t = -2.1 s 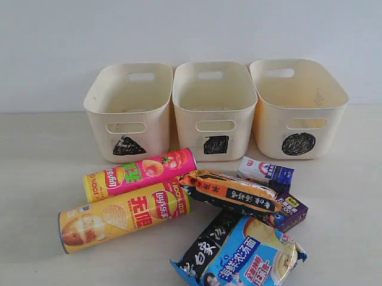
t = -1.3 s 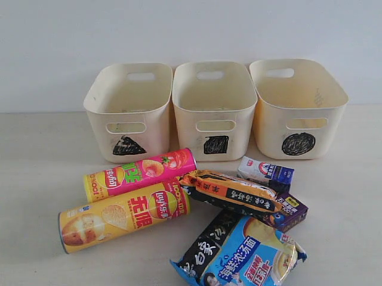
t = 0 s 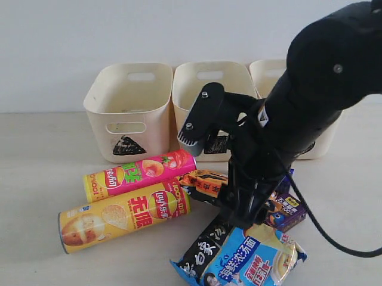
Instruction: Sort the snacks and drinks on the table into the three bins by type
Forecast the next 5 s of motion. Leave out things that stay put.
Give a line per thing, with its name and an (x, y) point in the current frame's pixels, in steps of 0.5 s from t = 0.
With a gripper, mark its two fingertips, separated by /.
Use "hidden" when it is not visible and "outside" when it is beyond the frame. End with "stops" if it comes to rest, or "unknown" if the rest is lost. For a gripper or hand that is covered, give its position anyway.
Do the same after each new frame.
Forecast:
orange and black noodle packet: (231, 196) (231, 196) (231, 196) (231, 196) (230, 194) (233, 189) (269, 129) (306, 69) (328, 36) (308, 61) (306, 82)
purple juice box: (282, 216) (282, 216) (282, 216) (282, 216) (282, 216) (282, 216) (285, 219) (288, 222) stops
robot's right gripper: (229, 215)/(244, 166) (202, 216)/(224, 160) (205, 215)/(221, 159) (204, 215)/(218, 161) (204, 202)/(225, 157) (217, 199)/(231, 169) (235, 180)/(242, 165) (289, 68)/(306, 57) (320, 26)/(336, 25) (301, 58)/(315, 57) (280, 58)/(322, 55)

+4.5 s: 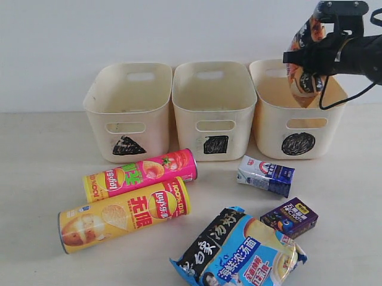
orange and black noodle packet: (308, 61) (306, 82) (304, 98) stops
blue noodle packet: (239, 254) (239, 254) (239, 254) (239, 254) (239, 254) (239, 254) (239, 254) (239, 254) (239, 254) (238, 249) (237, 224)
robot's right gripper: (301, 58)/(315, 57) (280, 58)/(322, 55) (323, 38)/(367, 32) (347, 85)/(348, 84) (328, 149)/(344, 149) (305, 216)/(352, 229) (289, 230)/(330, 253) (277, 239)/(314, 265) (265, 254)/(303, 274) (249, 244)/(288, 265) (241, 251)/(256, 261)

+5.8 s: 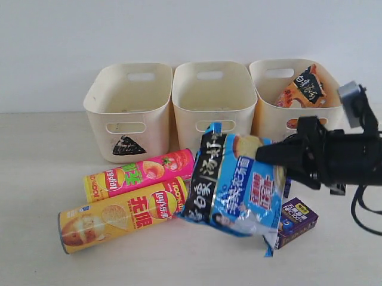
blue noodle packet: (235, 184) (242, 68) (266, 37) (274, 58) (282, 79) (285, 102) stops
robot's right gripper: (258, 154)/(265, 163) (268, 40)/(273, 51) (289, 15)/(294, 25) (311, 27)/(318, 35) (308, 53)/(316, 60) (290, 48)/(320, 66) (317, 36)/(317, 36) (341, 67)/(341, 67) (304, 123)/(304, 123) (323, 215)/(302, 185) (297, 222)/(272, 190)

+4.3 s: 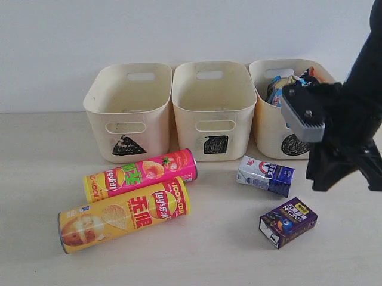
purple juice box: (288, 222) (288, 222) (288, 222) (288, 222) (279, 195) (270, 168) (244, 99) (218, 73) (204, 98) (194, 120) (194, 120)
robot's right gripper: (316, 189)/(311, 181) (316, 216)/(292, 184) (296, 230)/(272, 200) (295, 240)/(266, 203) (291, 240)/(273, 219) (283, 225)/(269, 201) (232, 98)/(251, 83) (199, 72)/(217, 61) (190, 84)/(222, 63) (209, 93)/(230, 69) (266, 119)/(266, 119)

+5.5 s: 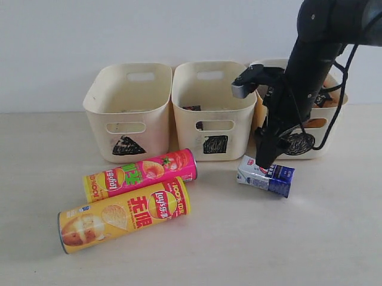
blue and white milk carton: (266, 176) (267, 175) (268, 174) (269, 173) (256, 121) (244, 69) (237, 87) (230, 105) (226, 116) stops
robot's right gripper: (261, 165)/(278, 139) (258, 187)/(274, 161) (262, 190)/(272, 173) (267, 184)/(274, 171) (269, 156)/(276, 143) (236, 81)/(248, 70) (215, 82)/(230, 75) (214, 77)/(239, 64) (303, 80)/(303, 80) (374, 70)/(375, 69) outside

